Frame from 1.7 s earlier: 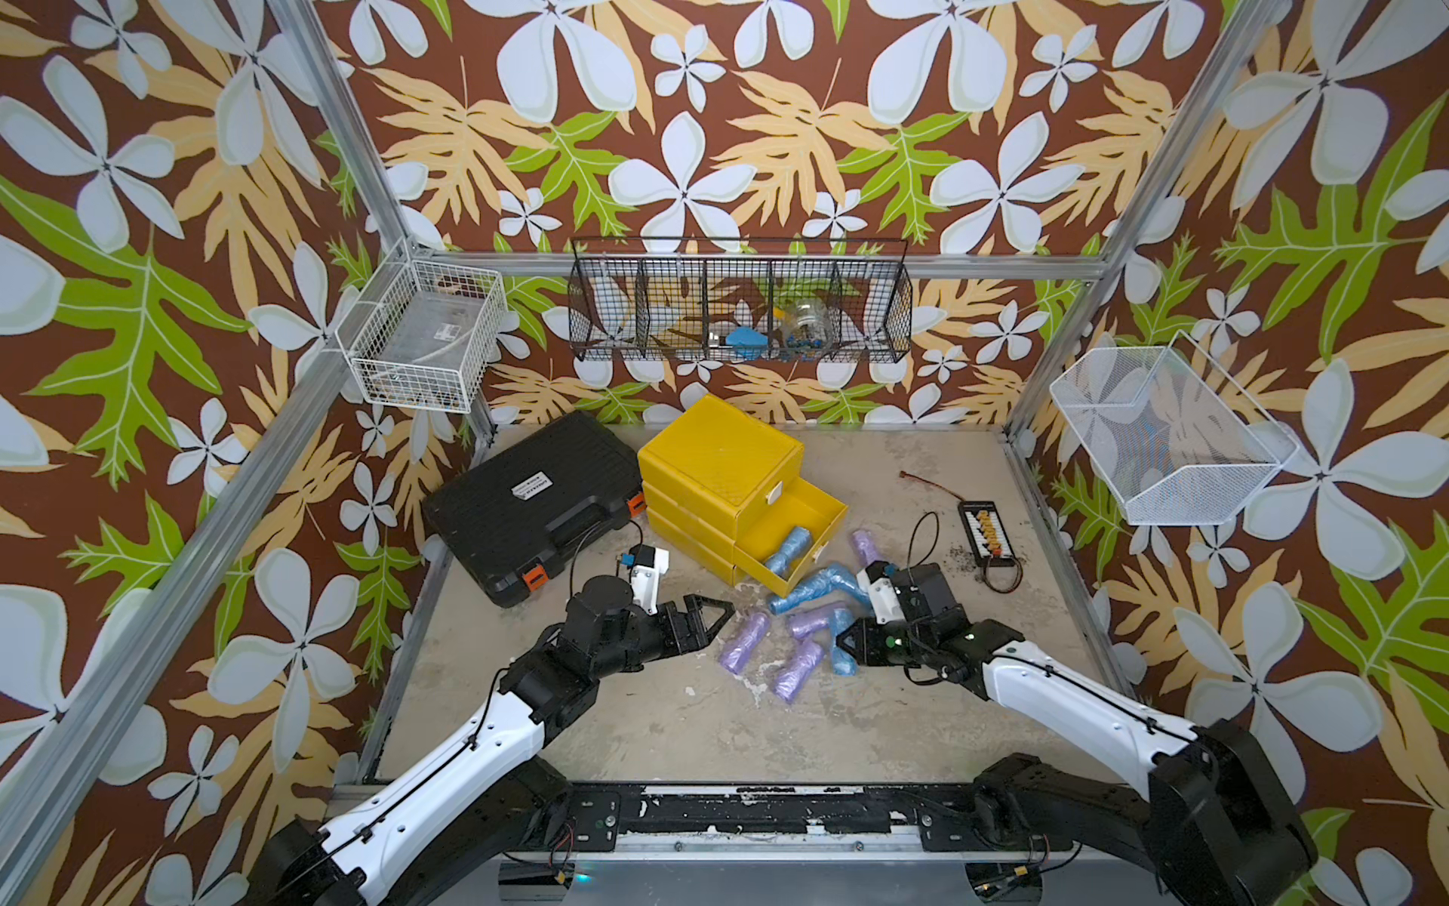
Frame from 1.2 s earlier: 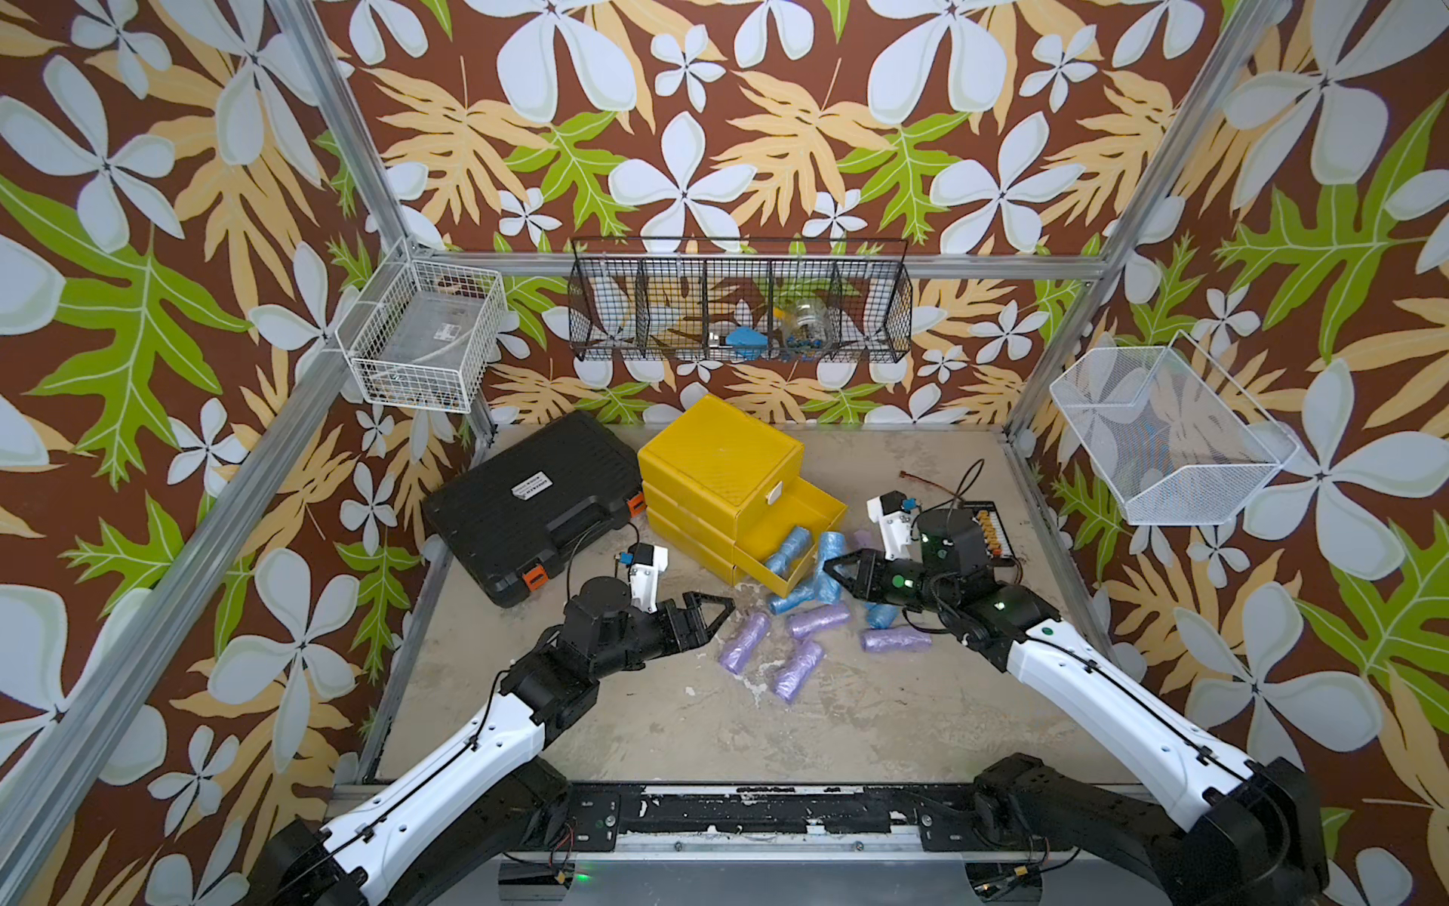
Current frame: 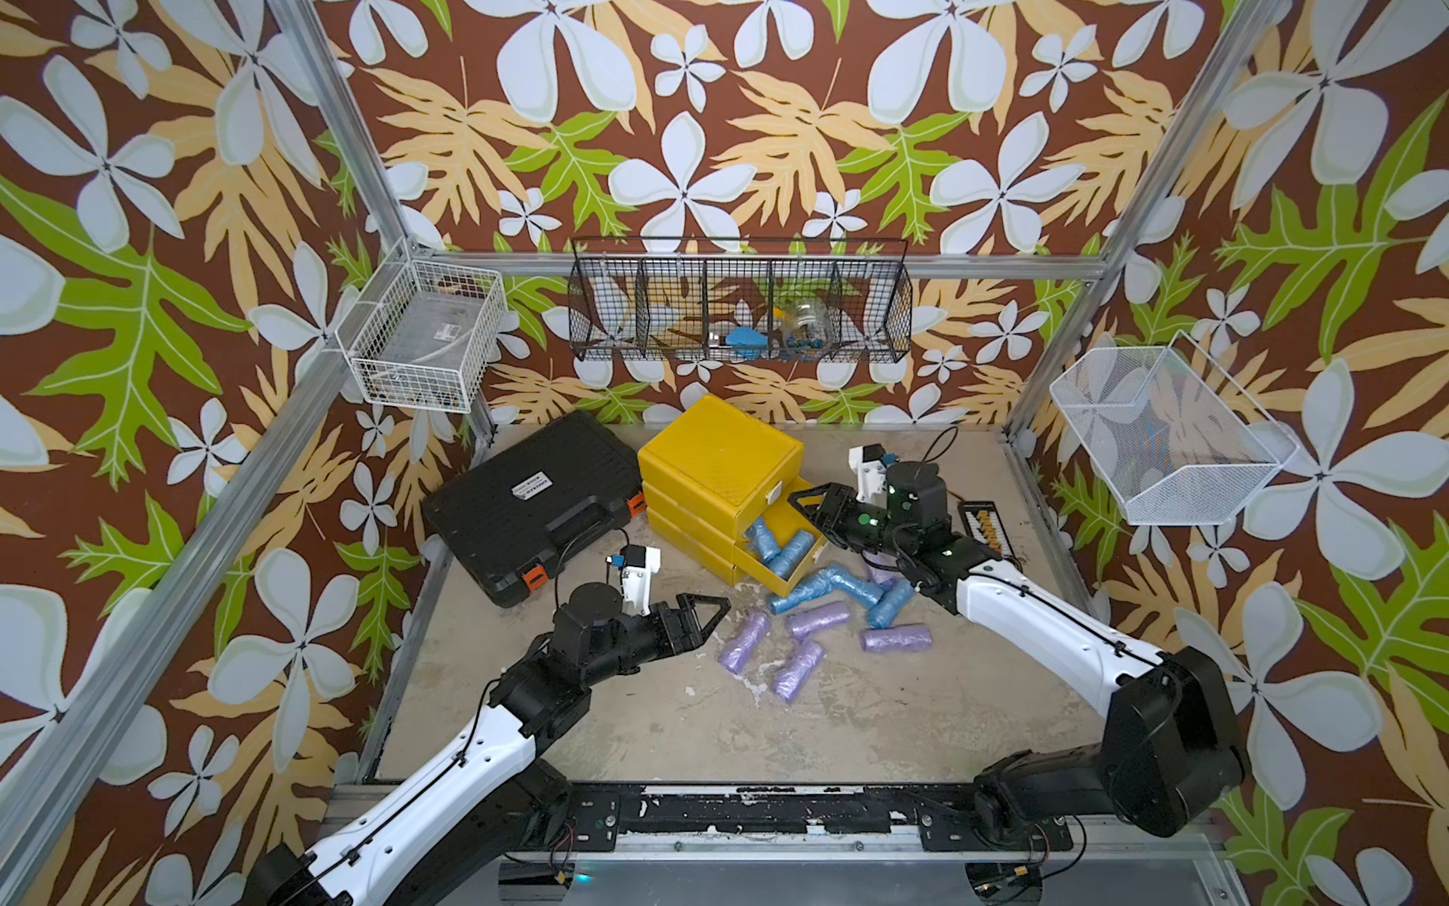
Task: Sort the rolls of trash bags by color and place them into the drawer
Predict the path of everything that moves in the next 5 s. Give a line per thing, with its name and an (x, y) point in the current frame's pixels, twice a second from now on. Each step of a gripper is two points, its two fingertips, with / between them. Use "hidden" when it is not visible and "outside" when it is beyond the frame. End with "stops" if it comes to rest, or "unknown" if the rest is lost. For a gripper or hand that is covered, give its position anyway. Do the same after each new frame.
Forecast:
purple trash bag roll: (797, 668) (797, 668) (797, 668) (797, 668) (795, 670) (806, 656) (824, 632) (818, 549) (802, 513) stops
robot's right gripper: (790, 497)/(803, 509) (825, 540)/(842, 547) (826, 642)/(844, 650) (806, 667)/(826, 676) (794, 662)/(814, 672) (795, 664)/(798, 665) (825, 629)/(828, 630) (844, 566)/(847, 567) (814, 519)/(817, 519) (797, 507)/(799, 507) (795, 504)/(798, 505)

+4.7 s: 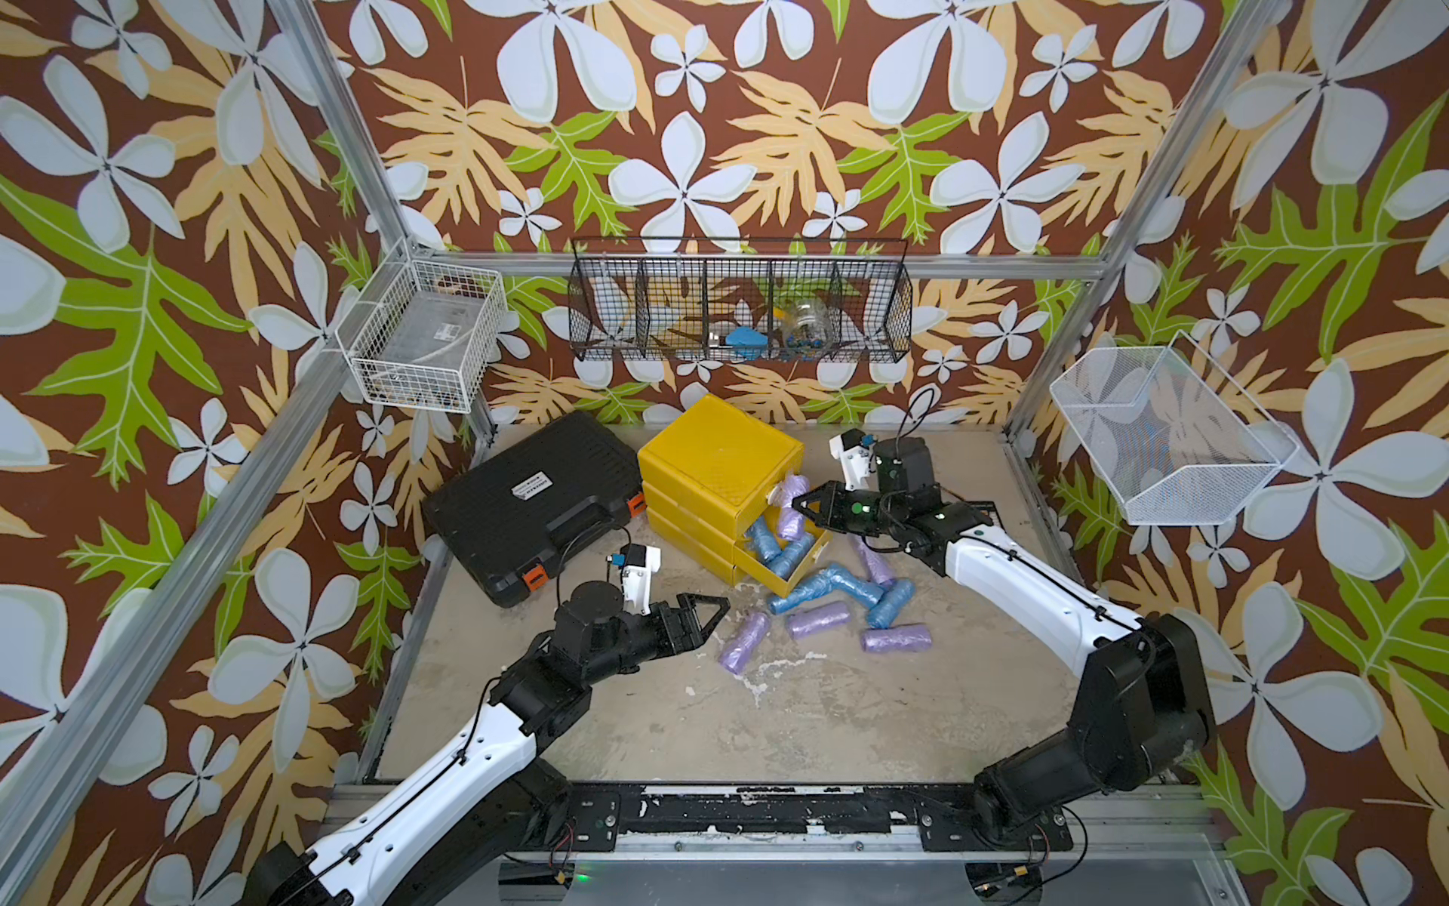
purple trash bag roll: (790, 507) (797, 512) (799, 512) (835, 601) (848, 675) stops
blue trash bag roll: (890, 602) (890, 602) (890, 602) (890, 602) (890, 602) (890, 602) (894, 590) (867, 543) (818, 514) (791, 516) (786, 519)
robot's right gripper: (794, 503)/(797, 504) (798, 510)/(801, 511) (801, 509)/(804, 510) (841, 601)/(844, 601) (848, 620)/(869, 624) (891, 588)/(912, 598) (888, 591)/(896, 595) (884, 527)/(890, 529) (804, 497)/(809, 499) (791, 495)/(804, 503) (826, 481)/(841, 487)

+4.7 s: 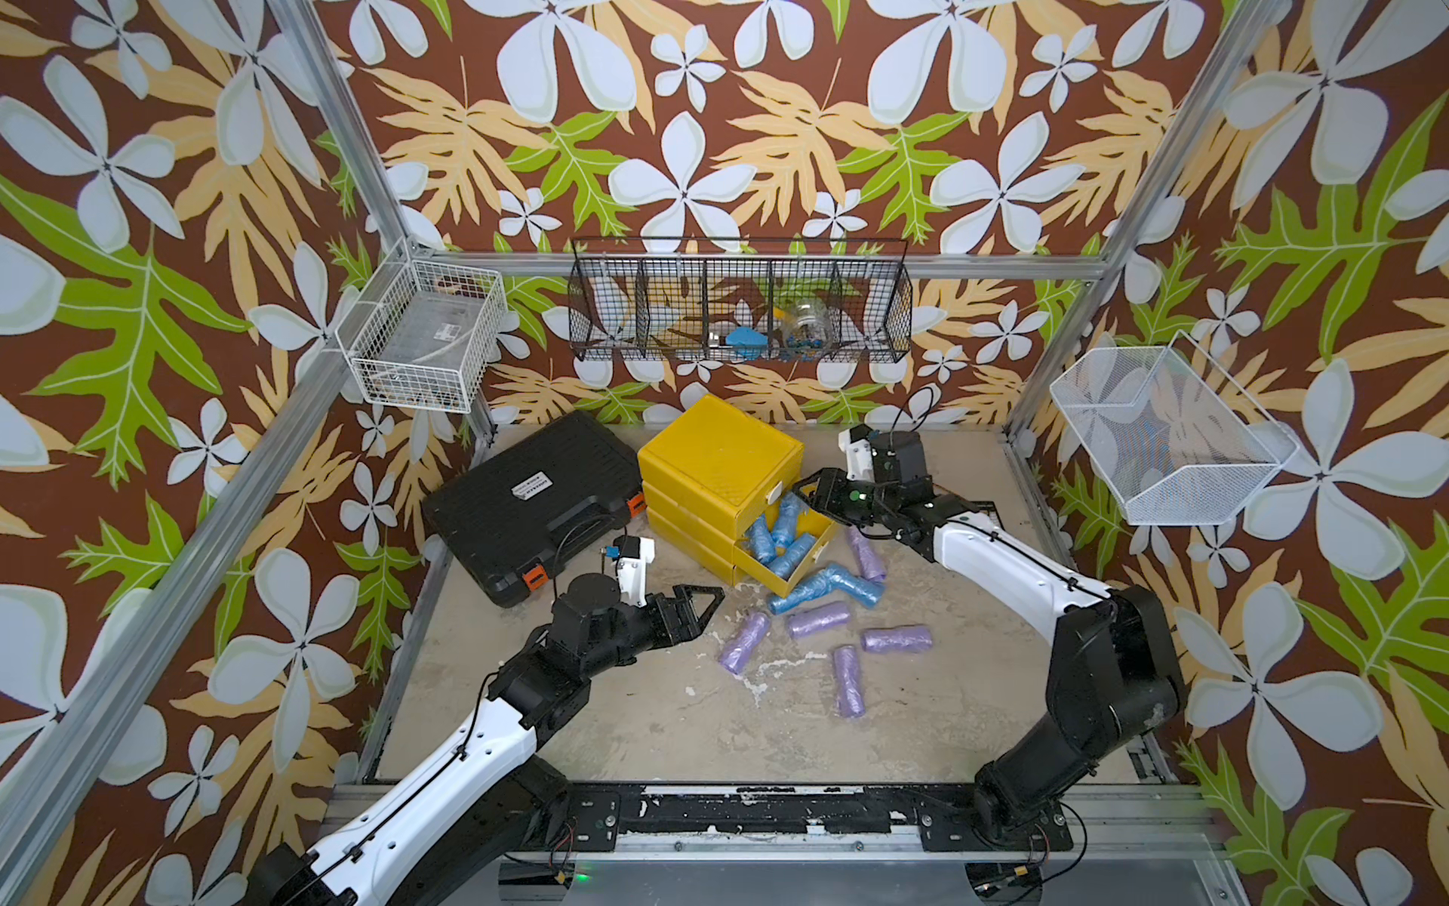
blue trash bag roll: (851, 582) (851, 582) (851, 583) (850, 586) (855, 581) (861, 527) (829, 511) (806, 518) stops
robot's left gripper: (686, 602)/(721, 592) (689, 596)/(725, 587) (694, 600)/(727, 590) (695, 603)/(728, 592) (693, 548)/(738, 539) (679, 482)/(736, 477) (665, 470)/(724, 472) stops
robot's right gripper: (793, 488)/(808, 495) (850, 509)/(869, 513) (844, 567)/(864, 570) (837, 587)/(858, 589) (848, 592)/(856, 593) (867, 528)/(875, 529) (813, 506)/(819, 509) (807, 496)/(821, 508) (853, 530)/(864, 538) (834, 576)/(848, 583) (812, 581)/(828, 592)

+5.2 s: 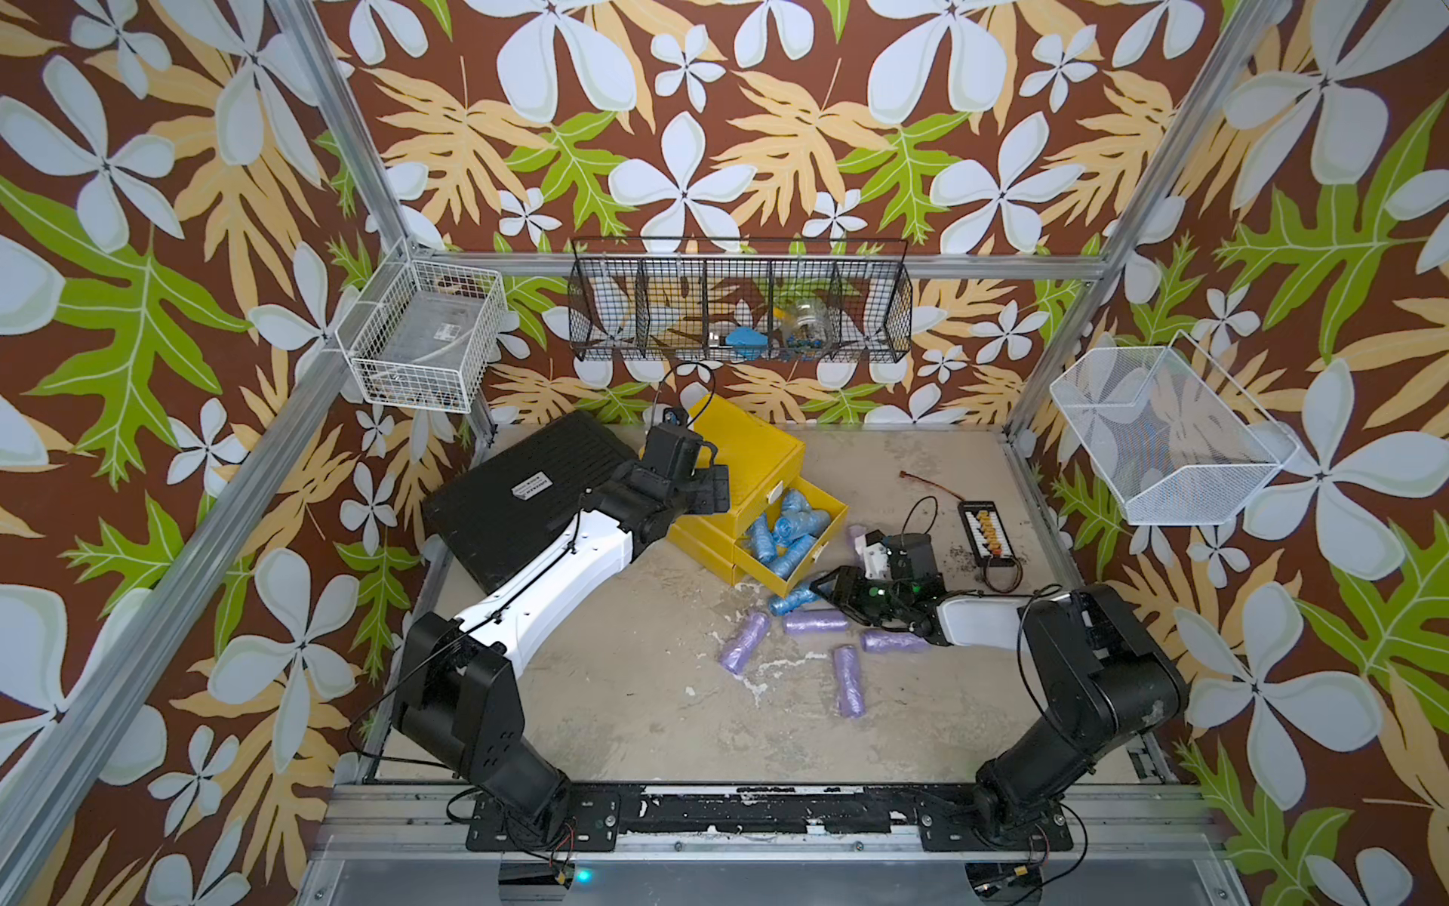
blue trash bag roll: (799, 596) (818, 586) (838, 568) (864, 531) (862, 489) (826, 492) (796, 503) (788, 503) (786, 503) (795, 485) (792, 487)
robot's right gripper: (812, 587)/(828, 598) (811, 584)/(816, 590) (839, 575)/(840, 575) (888, 547)/(889, 548) (883, 492)/(883, 492) (851, 497)/(852, 497) (804, 508)/(805, 508) (806, 490)/(815, 493) (790, 529)/(794, 530) (802, 520)/(807, 520) (838, 494)/(845, 495)

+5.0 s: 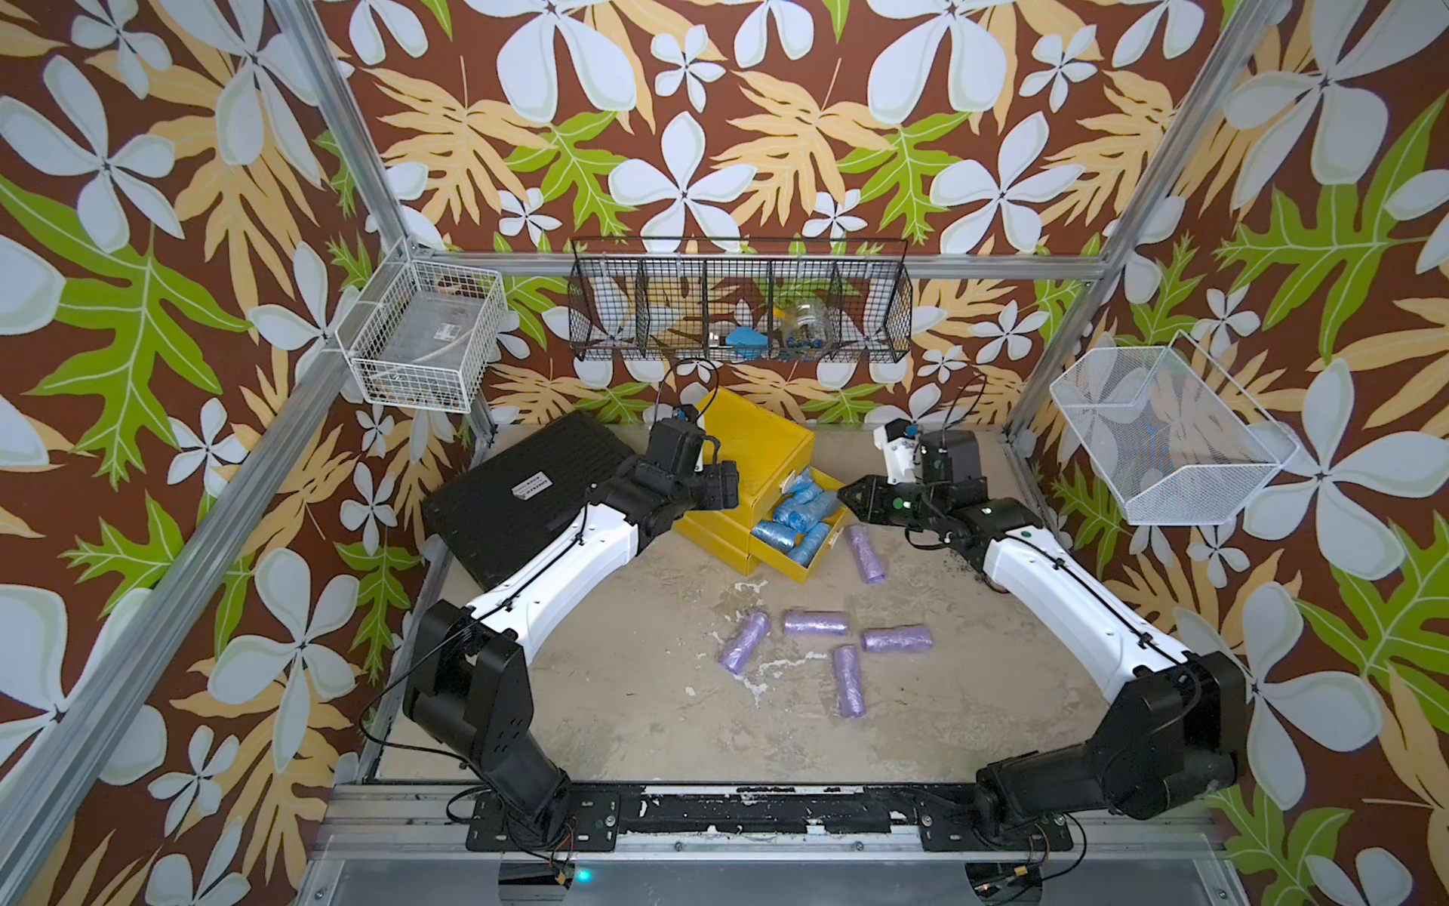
blue trash bag roll: (808, 546) (808, 546) (779, 525) hidden hidden hidden hidden hidden hidden hidden hidden
yellow drawer: (790, 519) (790, 519) (761, 503) (736, 489) stops
yellow drawer: (733, 514) (733, 514) (733, 514) (733, 514) (733, 514) (733, 514) (733, 514) (733, 514) (741, 518) (768, 531) (791, 544)
robot's left gripper: (689, 478)/(737, 477) (691, 478)/(738, 477) (692, 478)/(738, 477) (692, 478)/(737, 477) (686, 462)/(736, 461) (654, 525)/(705, 521) (642, 558)/(692, 552) stops
robot's right gripper: (838, 494)/(845, 495) (850, 546)/(854, 547) (806, 525)/(810, 526) (781, 511)/(786, 514) (801, 539)/(815, 547) (788, 532)/(804, 543) (782, 529)/(797, 540) (776, 527)/(791, 537) (781, 535)/(792, 544) (812, 552)/(823, 560) (842, 566)/(853, 574)

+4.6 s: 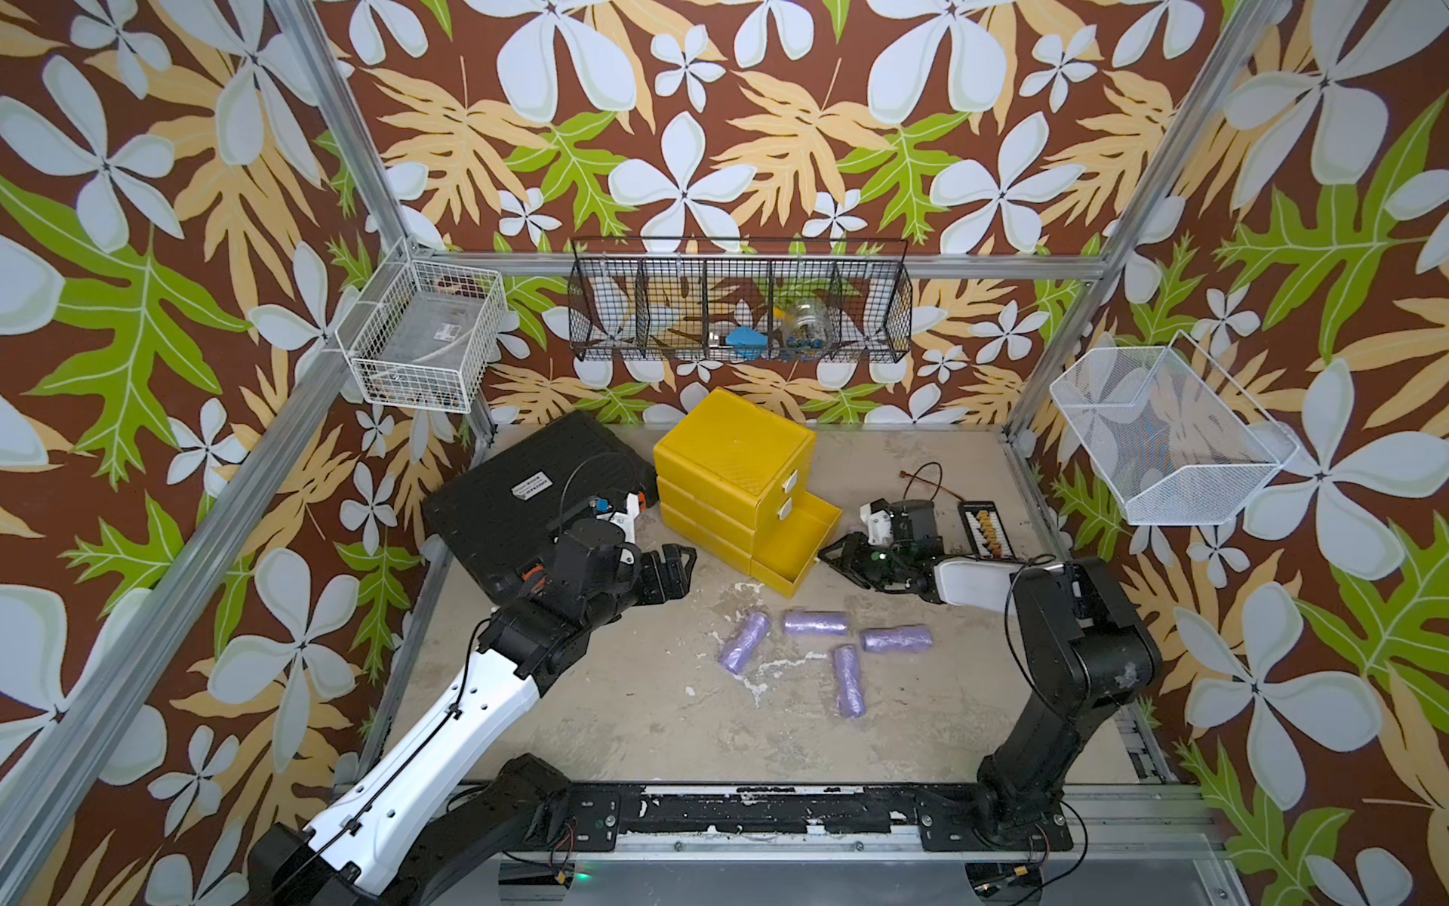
purple trash bag roll: hidden (872, 562) (872, 562) (873, 562) (857, 548) (831, 527) (806, 530) (780, 540) stops
robot's left gripper: (645, 559)/(694, 553) (650, 558)/(698, 551) (658, 560)/(703, 553) (664, 571)/(706, 563) (672, 546)/(718, 539) (701, 457)/(749, 457) (709, 453)/(753, 455) stops
robot's right gripper: (820, 555)/(831, 564) (842, 563)/(855, 572) (857, 545)/(878, 551) (863, 562)/(886, 567) (879, 555)/(886, 556) (831, 524)/(837, 525) (807, 530)/(821, 538) (826, 537)/(846, 542) (844, 621)/(867, 623) (840, 676)/(862, 677) (840, 670)/(844, 670)

